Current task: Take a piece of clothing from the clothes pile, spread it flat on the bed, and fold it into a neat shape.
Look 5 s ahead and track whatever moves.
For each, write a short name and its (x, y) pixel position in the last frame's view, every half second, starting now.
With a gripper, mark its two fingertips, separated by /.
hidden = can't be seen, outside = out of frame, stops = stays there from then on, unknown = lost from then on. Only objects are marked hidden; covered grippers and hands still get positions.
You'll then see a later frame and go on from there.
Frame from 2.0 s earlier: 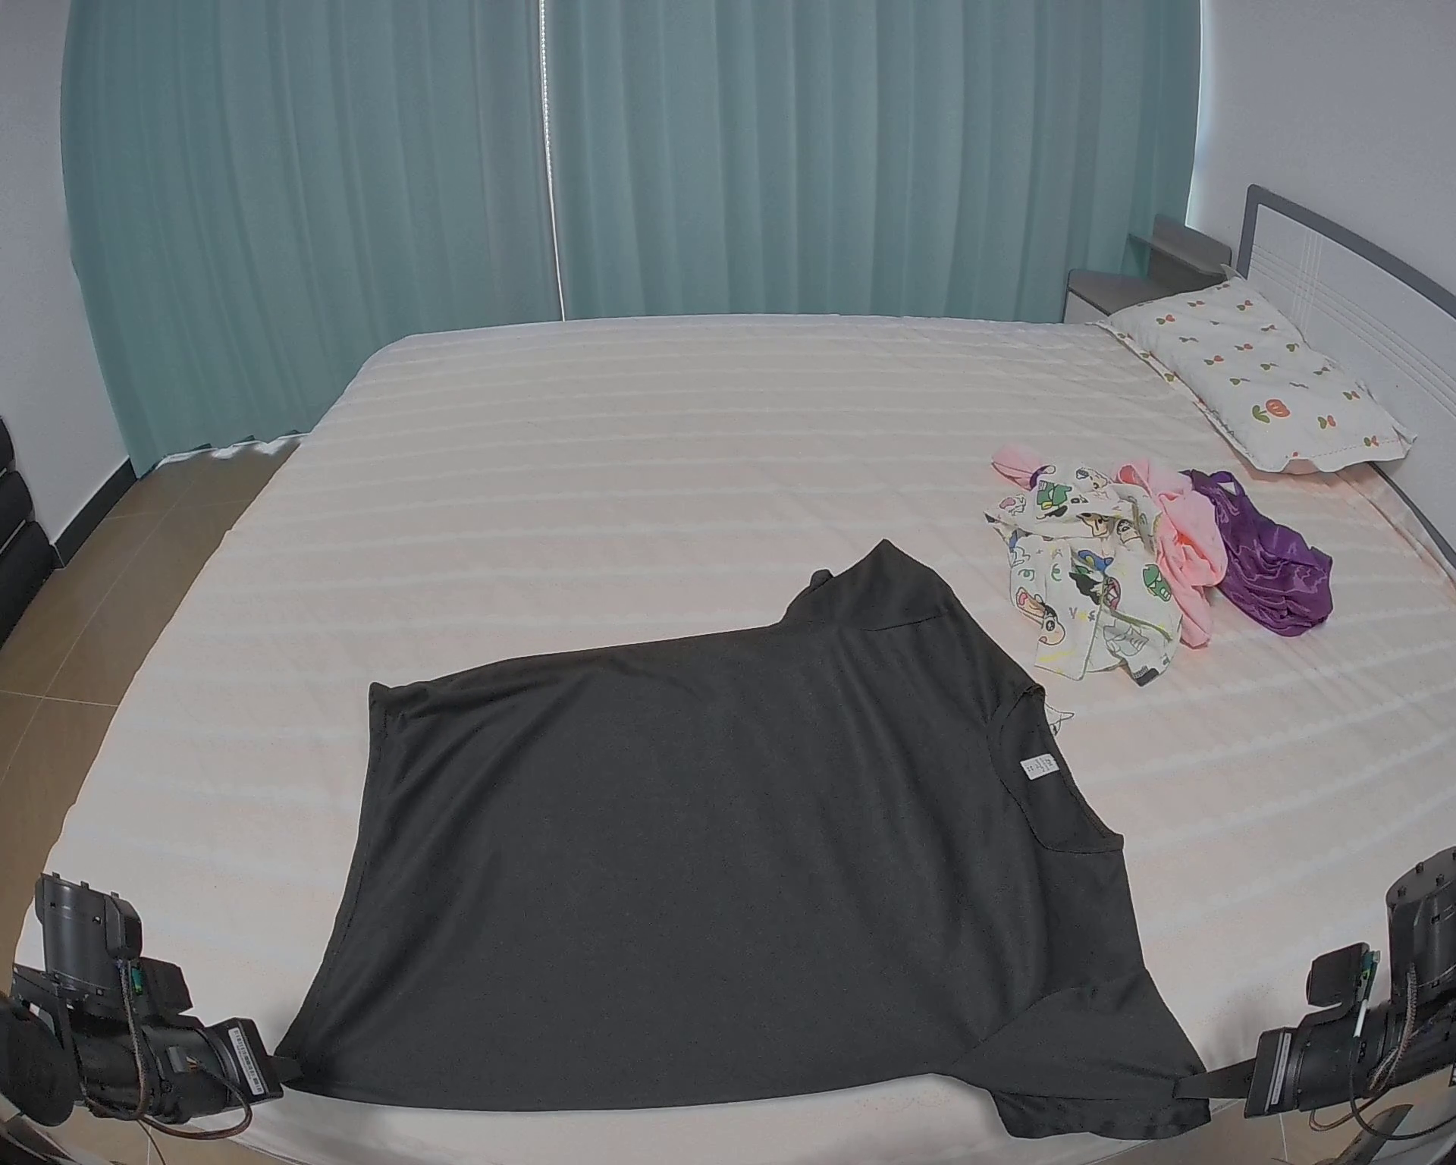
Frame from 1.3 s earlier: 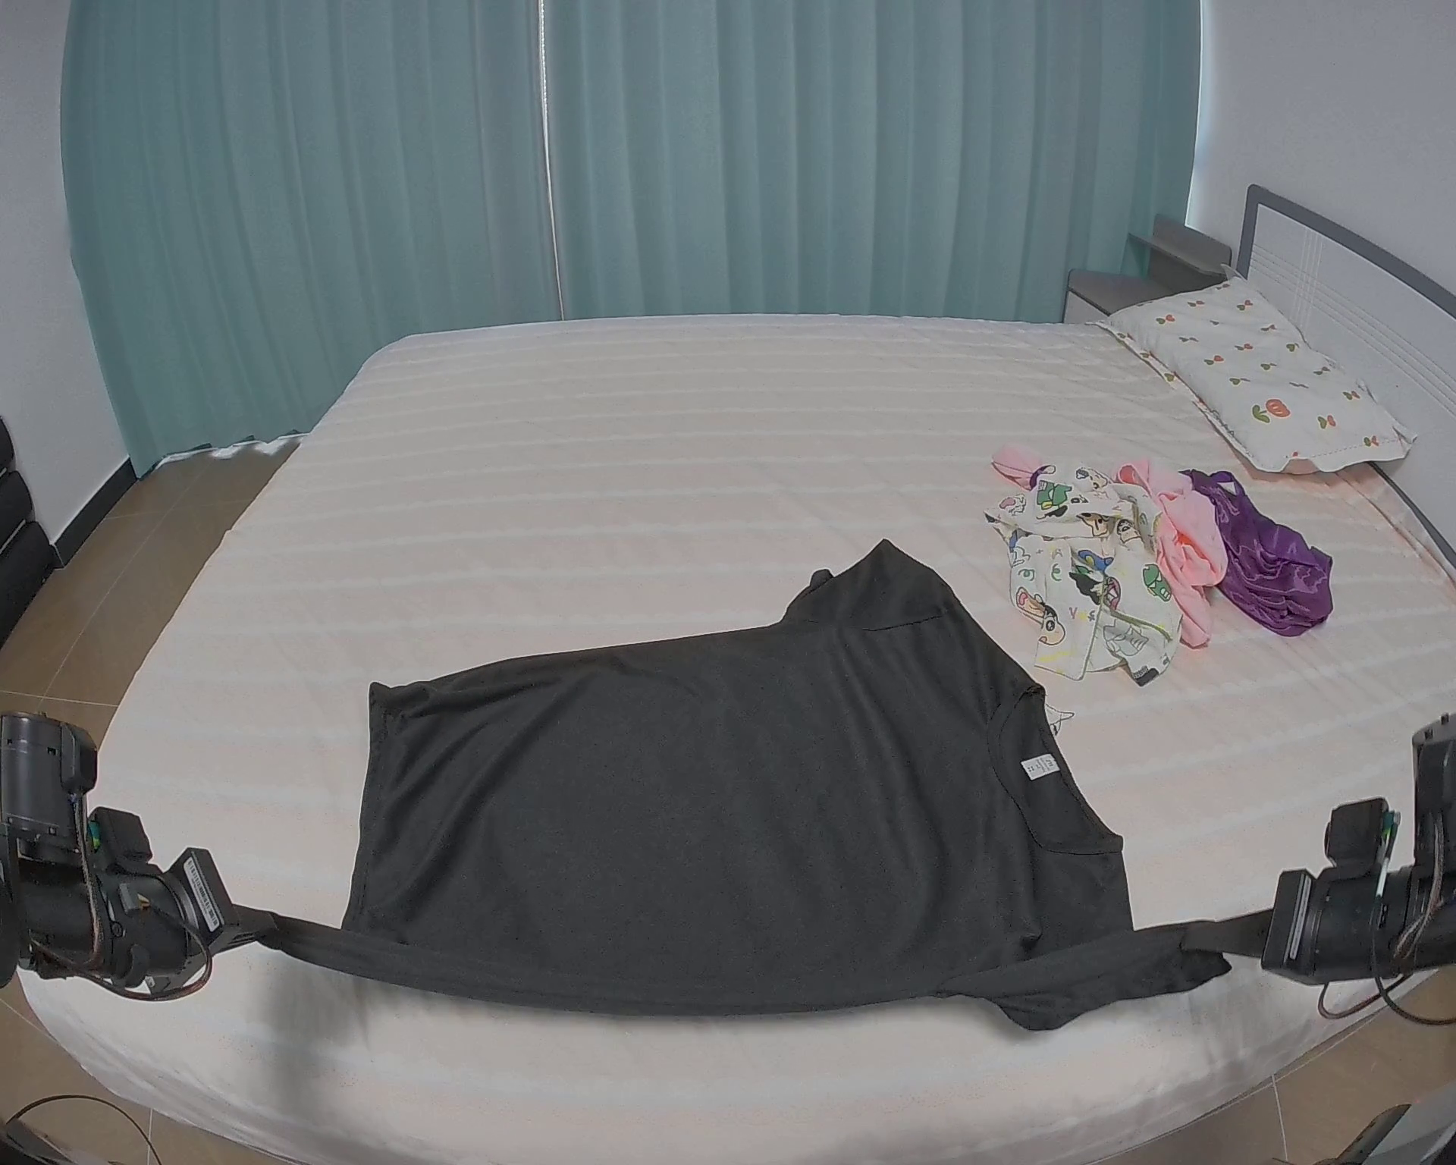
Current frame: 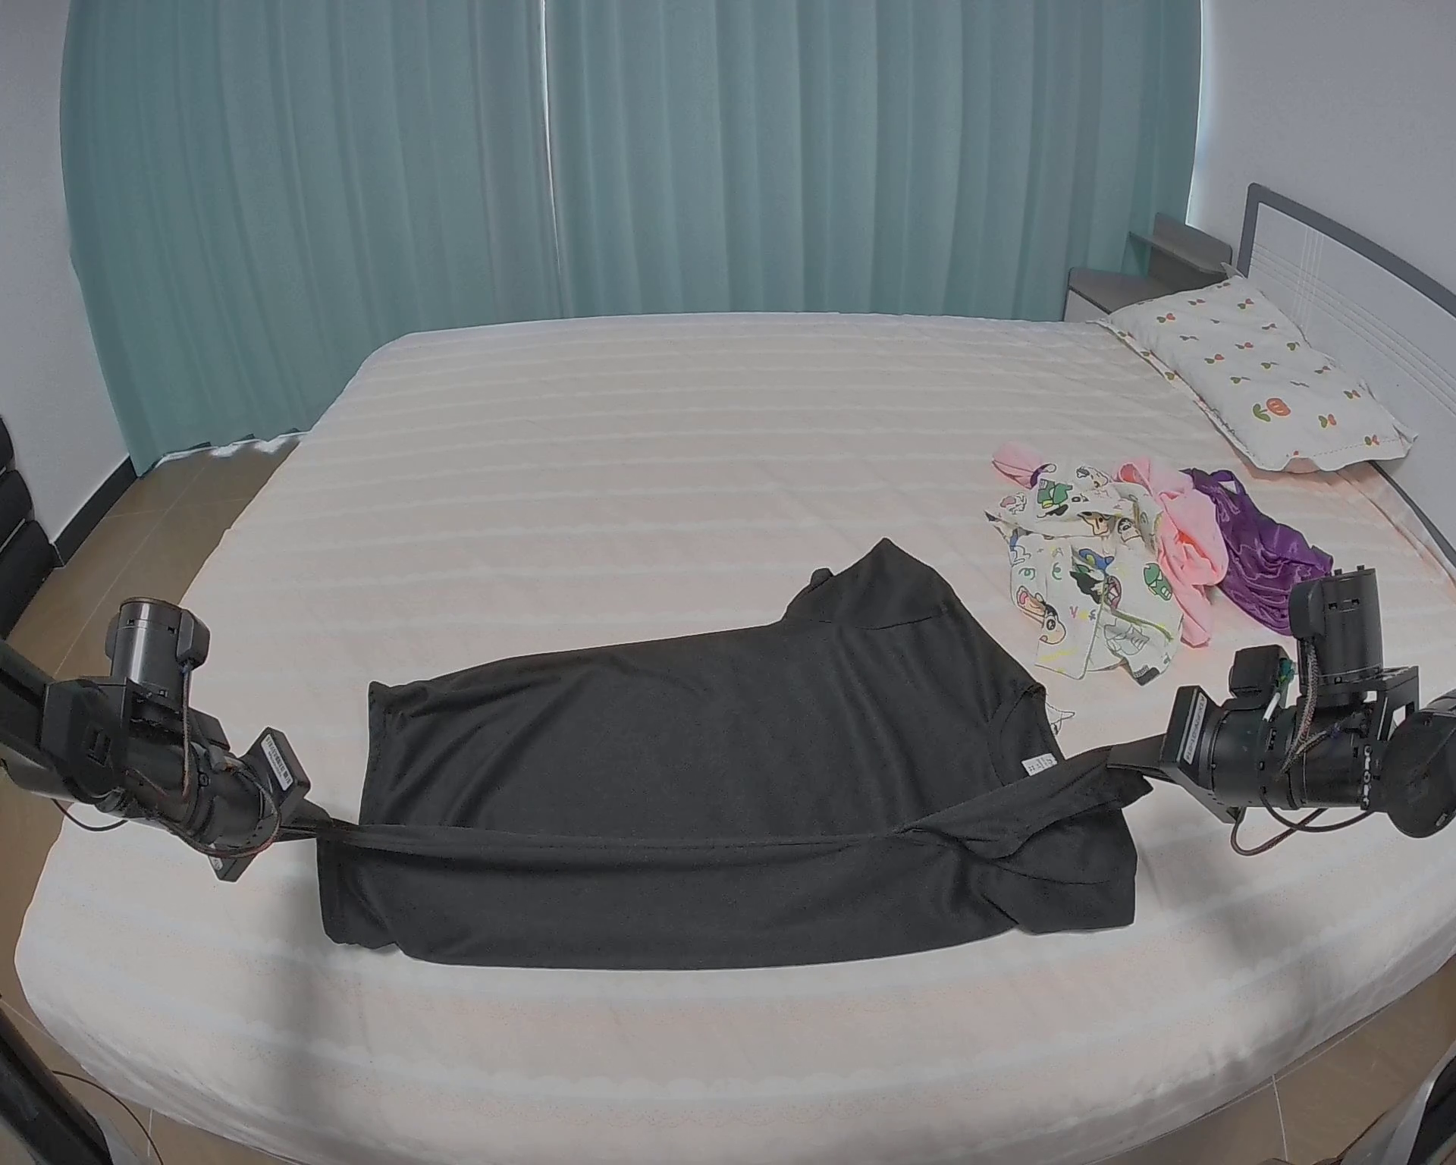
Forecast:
robot's left gripper: (325, 827)/(329, 822) (356, 820)/(360, 815) (335, 854)/(390, 787) (314, 864)/(374, 783) (308, 868)/(366, 783) (316, 840)/(373, 752) (325, 847)/(379, 757) stops
robot's right gripper: (1116, 750)/(1120, 752) (1106, 758)/(1109, 761) (1101, 768)/(1104, 771) (1114, 820)/(1118, 824) (1084, 829)/(1152, 882) (1066, 796)/(1130, 852) (1052, 790)/(1112, 852) (1042, 797)/(1097, 853) (1072, 826)/(1075, 829) (1095, 785)/(1098, 788) (1092, 798)/(1095, 801)

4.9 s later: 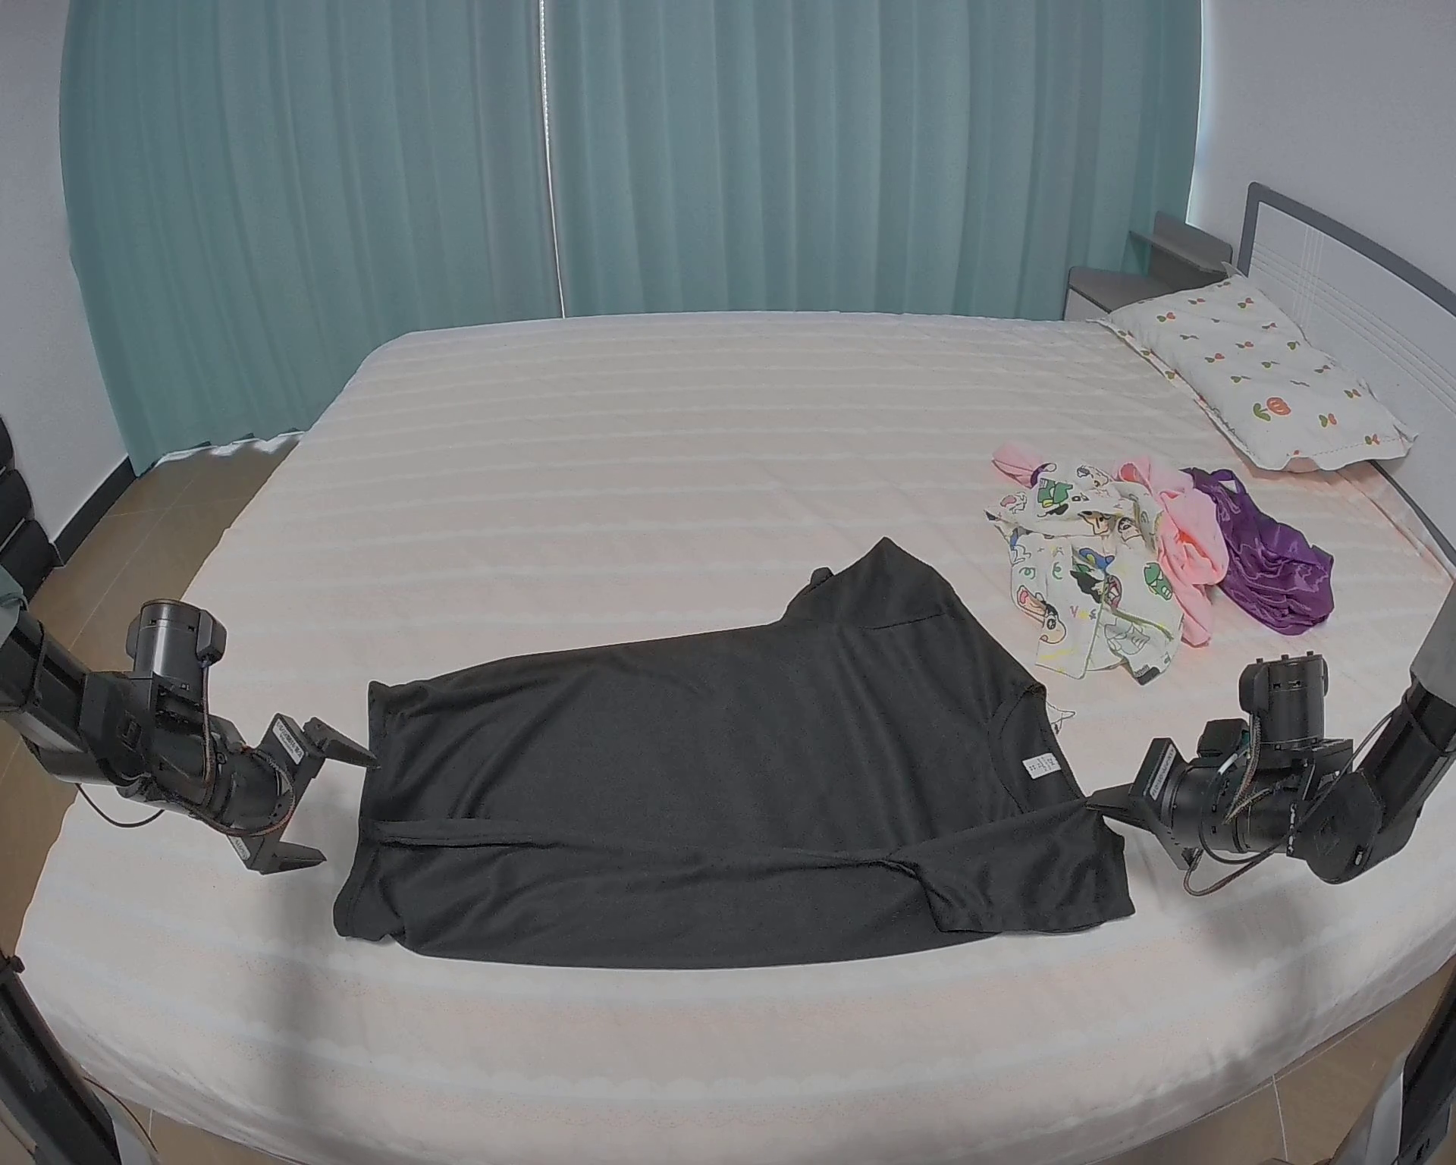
robot's left gripper: (323, 854)/(374, 764) (355, 838)/(400, 741) (368, 857)/(419, 763) (391, 822)/(394, 818) (359, 820)/(362, 815) (361, 818)/(363, 812) (333, 862)/(378, 769) (323, 924)/(389, 855) (357, 926)/(362, 922) (338, 953)/(343, 949) (305, 968)/(374, 906)
robot's right gripper: (1093, 794)/(1096, 797) (1088, 801)/(1091, 804) (1087, 802)/(1090, 806) (1084, 799)/(1087, 802) (1090, 771)/(1092, 774) (1085, 759)/(1088, 762) (1077, 724)/(1117, 790) (1101, 747)/(1139, 815) stops

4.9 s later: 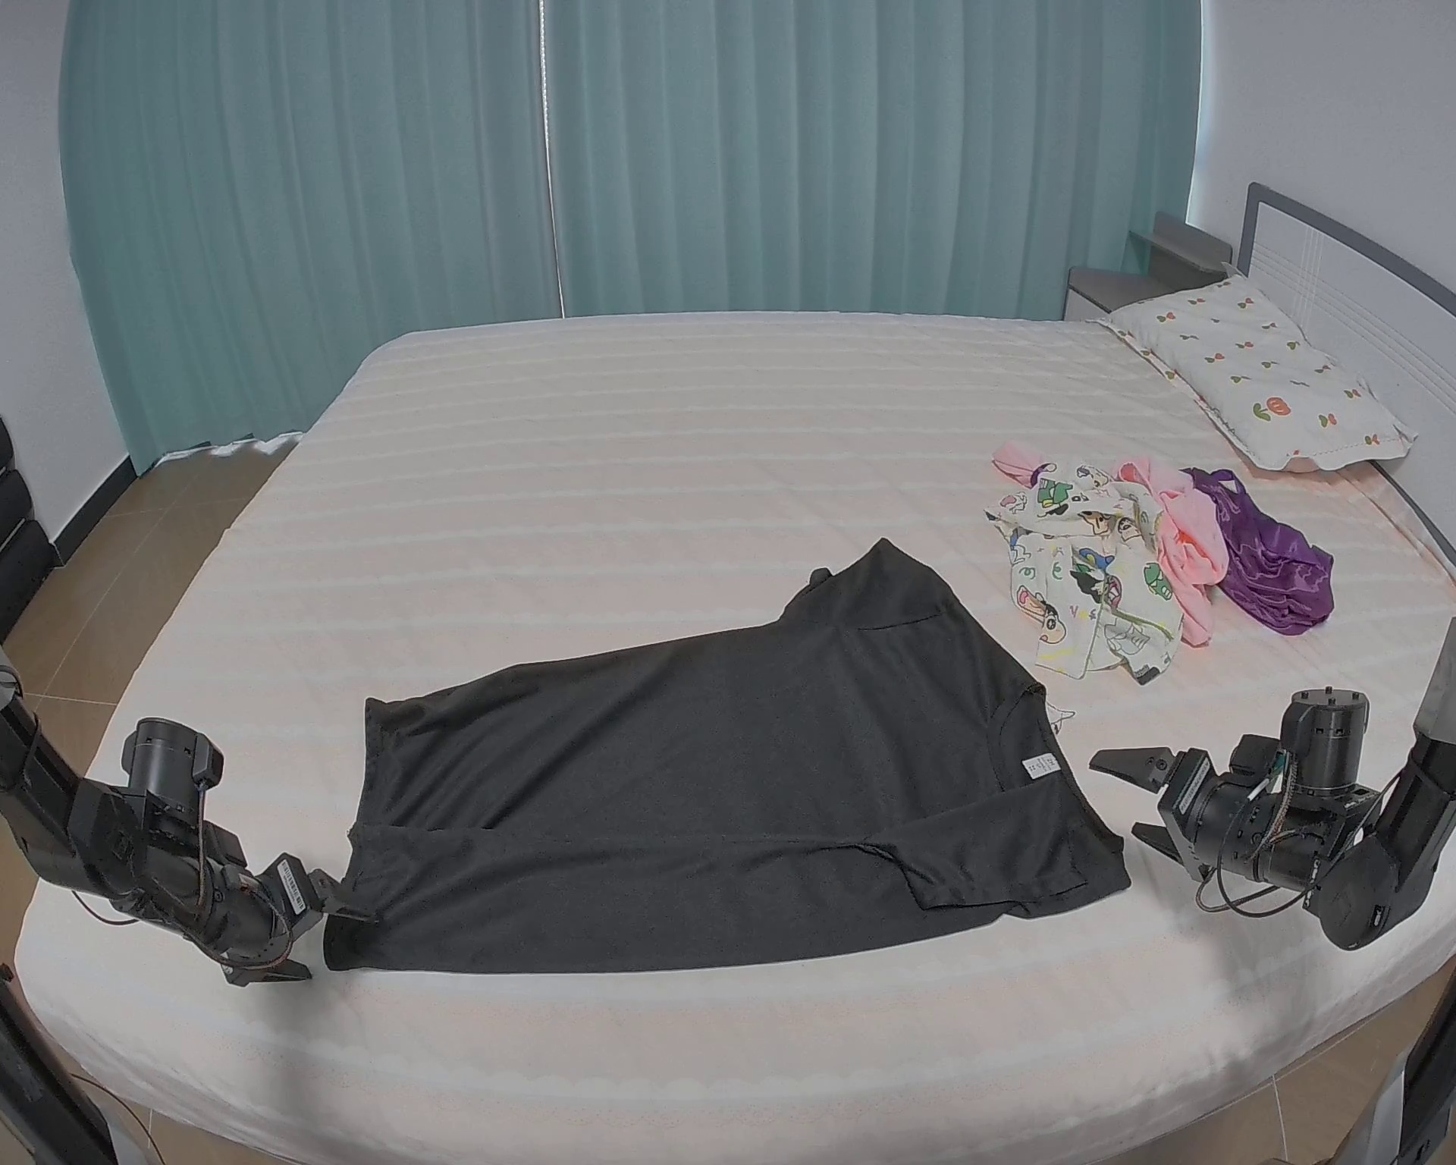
black T-shirt: (739, 796) (739, 809) (741, 821) (772, 830) (792, 833) (792, 833) (792, 833) (785, 830) stops
robot's left gripper: (310, 970)/(372, 917) (308, 945)/(370, 873) (306, 952)/(368, 880) (300, 951)/(360, 878) (316, 879)/(374, 798) (372, 780)/(434, 703) (412, 737)/(443, 705) (393, 709)/(397, 705) (383, 693)/(386, 688) stops
robot's right gripper: (1099, 754)/(1138, 821) (1096, 754)/(1135, 821) (1095, 757)/(1135, 824) (1095, 756)/(1134, 822) (1092, 755)/(1132, 822) (1090, 756)/(1130, 823) (1083, 761)/(1126, 824) (1071, 698)/(1116, 761) (1040, 590)/(1094, 659) (1006, 583)/(1068, 640) (989, 582)/(1057, 626)

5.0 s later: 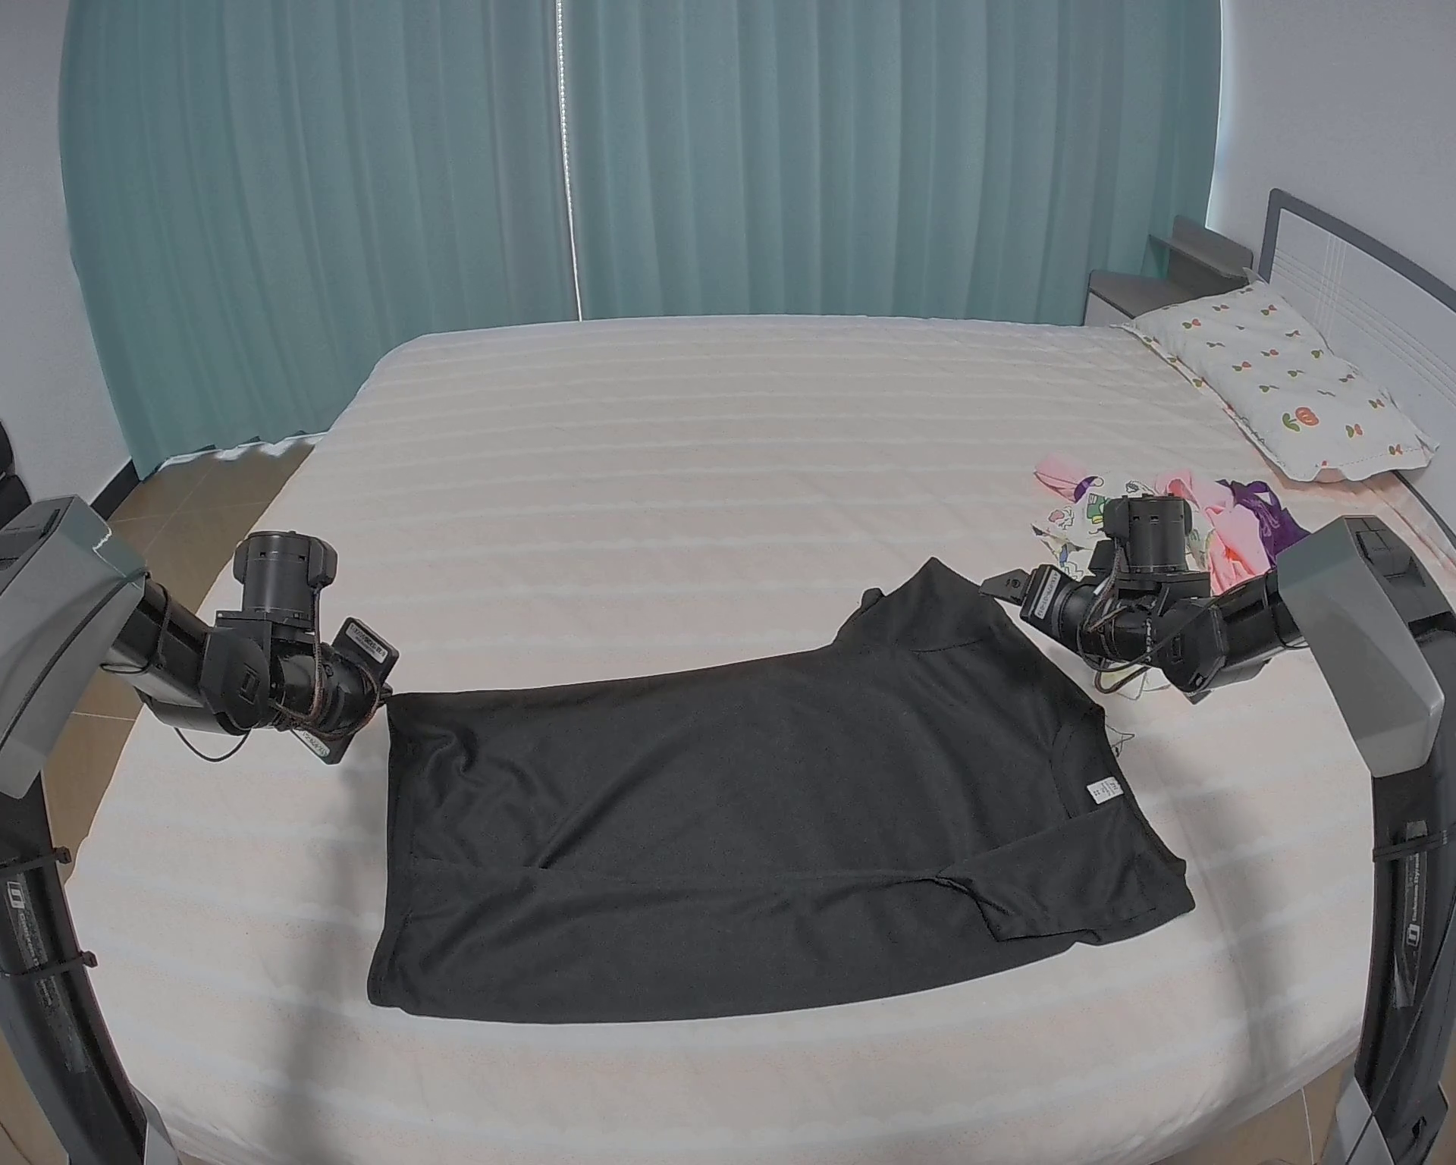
black T-shirt: (778, 826) (778, 826) (778, 826) (776, 819) (774, 811) (773, 806) (771, 818) (769, 853) (773, 871) stops
robot's left gripper: (387, 697)/(390, 692) (390, 706)/(393, 701) (390, 705)/(393, 700) (376, 687)/(379, 682) (368, 673)/(371, 668) (368, 666)/(371, 661) (360, 665)/(364, 660) (343, 727)/(346, 723) (354, 809)/(358, 805) (345, 867)/(405, 812) (345, 833)/(388, 728)
robot's right gripper: (989, 582)/(1057, 626) (970, 593)/(1037, 632) (1000, 612)/(1006, 615) (1019, 586)/(1023, 589) (1041, 571)/(1045, 574) (1066, 585)/(1069, 588) (1078, 611)/(1081, 615) (1096, 674)/(1099, 678) (1112, 754)/(1116, 757) (1078, 738)/(1138, 789) (1064, 672)/(1121, 732)

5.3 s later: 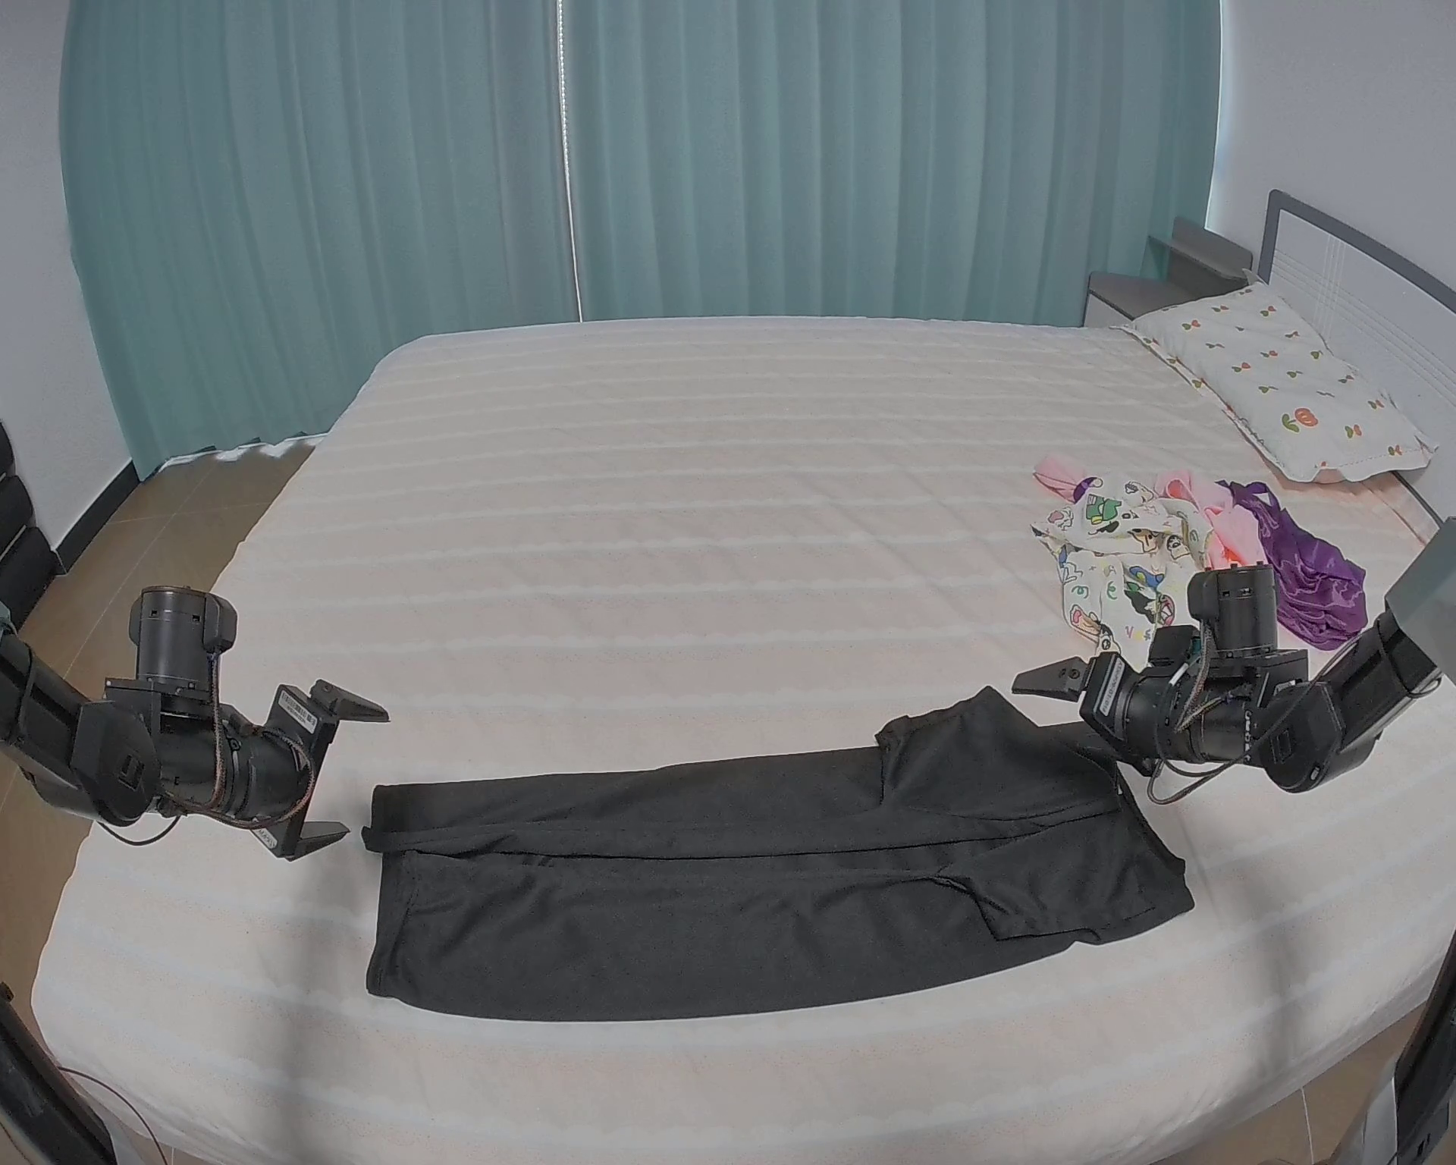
black T-shirt: (776, 874) (776, 874) (776, 874) (776, 876) (776, 876) (773, 862) (774, 824) (777, 801) stops
robot's left gripper: (345, 826)/(384, 718) (351, 829)/(389, 721) (351, 832)/(389, 725) (351, 832)/(390, 725) (355, 837)/(394, 731) (369, 871)/(413, 766) (372, 917)/(424, 818) (391, 916)/(447, 825) (417, 909)/(421, 904) (397, 917)/(402, 912) (388, 903)/(392, 897)
robot's right gripper: (1021, 677)/(1083, 733) (1009, 702)/(1067, 749) (1057, 742)/(1060, 745) (1088, 773)/(1091, 776) (1071, 759)/(1120, 800) (1108, 770)/(1160, 846) (1137, 799)/(1183, 880) (1132, 814)/(1179, 893) (1130, 819)/(1178, 897) (1114, 842)/(1165, 918) (1103, 802)/(1142, 890)

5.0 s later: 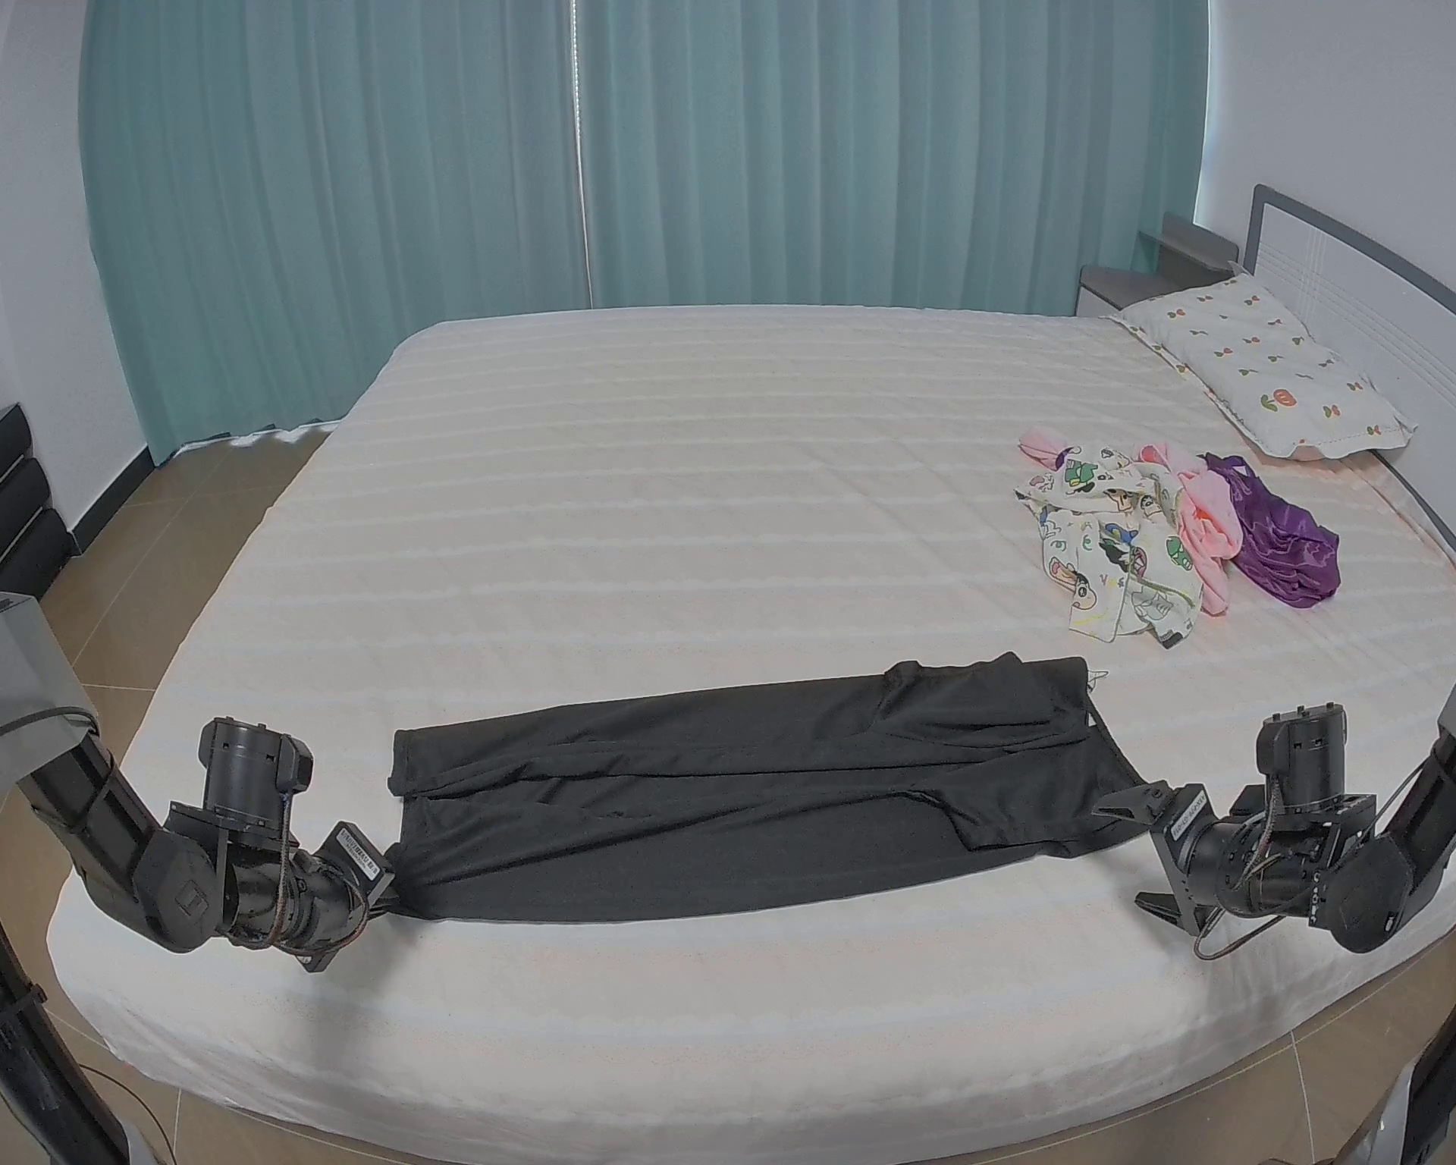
black T-shirt: (771, 792) (771, 792) (770, 792) (767, 792) (767, 792) (766, 791) (764, 790) (763, 793) (755, 811) (749, 826) (749, 826)
robot's left gripper: (388, 903)/(392, 897) (389, 898)/(393, 893) (387, 897)/(392, 891) (380, 894)/(384, 888) (381, 892)/(385, 886) (382, 890)/(386, 884) (376, 884)/(380, 878) (375, 885)/(379, 879) (363, 911)/(368, 906) (359, 927)/(364, 922) (306, 941)/(380, 874)
robot's right gripper: (1103, 802)/(1142, 890) (1084, 802)/(1122, 890) (1107, 839)/(1109, 846) (1125, 848)/(1127, 853) (1087, 804)/(1122, 890) (1064, 771)/(1099, 860) (1071, 797)/(1081, 821) (1094, 832)/(1096, 837) (1107, 884)/(1110, 889) (1085, 863)/(1126, 942) (1109, 849)/(1148, 931)

